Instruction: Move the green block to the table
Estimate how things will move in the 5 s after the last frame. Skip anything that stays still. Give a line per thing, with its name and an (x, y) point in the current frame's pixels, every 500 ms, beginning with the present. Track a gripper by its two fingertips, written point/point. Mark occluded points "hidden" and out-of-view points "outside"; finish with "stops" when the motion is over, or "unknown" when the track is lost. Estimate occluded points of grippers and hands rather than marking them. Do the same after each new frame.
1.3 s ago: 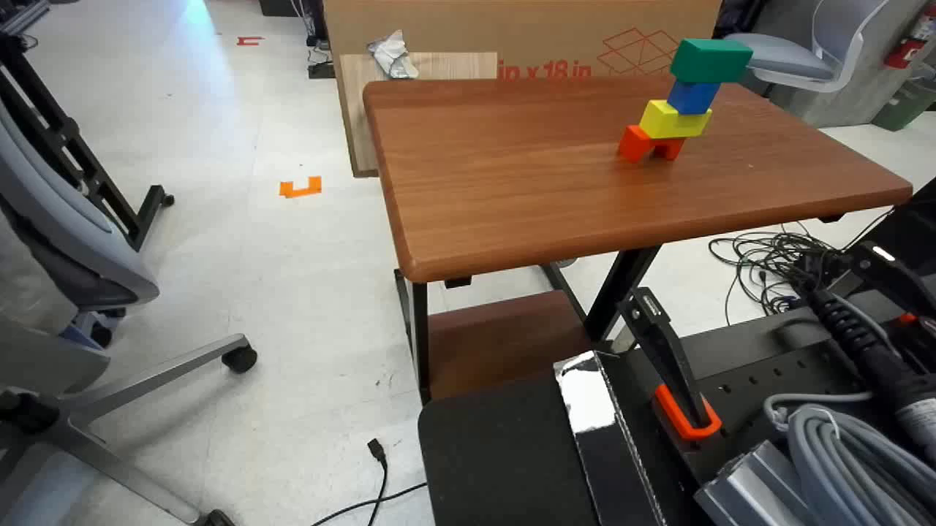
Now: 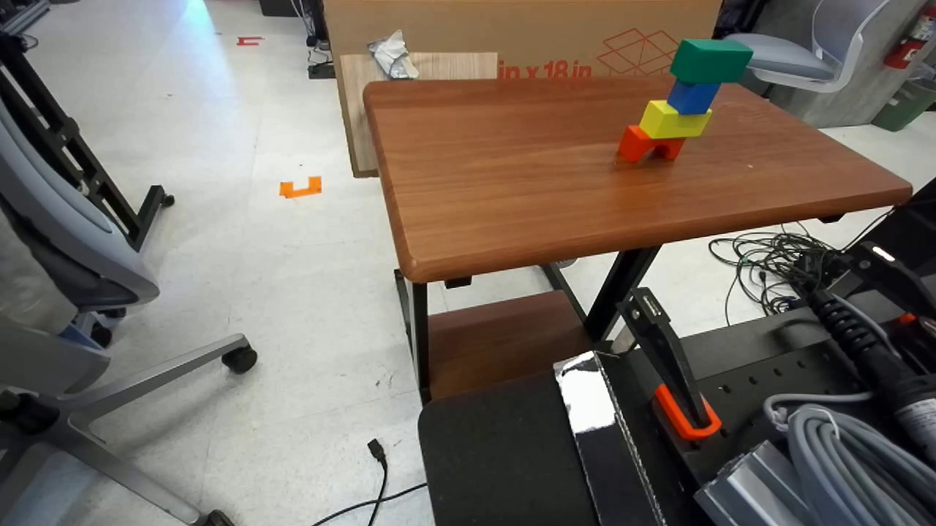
green rectangular block: (711, 60) (711, 60) (711, 60) (713, 60) (715, 60) (725, 53) (690, 43) (624, 53) (572, 130) (542, 156) (528, 168)
black two-finger gripper: outside outside (706, 13)/(797, 12) (693, 41)/(777, 38) (679, 68)/(756, 64) (682, 68)/(752, 59) (643, 61)/(716, 50) (580, 76)/(651, 60) (531, 153)/(597, 134) (506, 176)/(567, 158) (491, 181)/(563, 160)

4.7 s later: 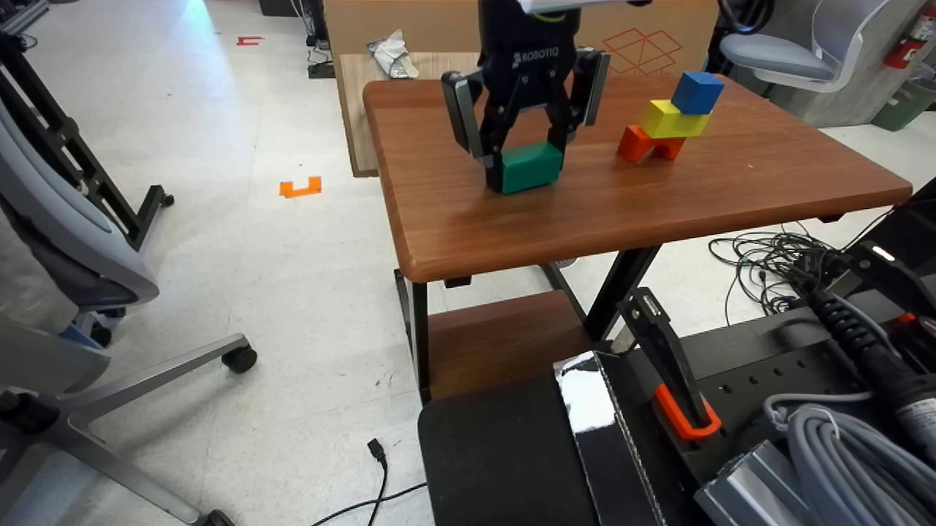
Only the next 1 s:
black two-finger gripper: (494, 187)/(553, 169) (493, 169)/(575, 147) (556, 47)/(638, 42)

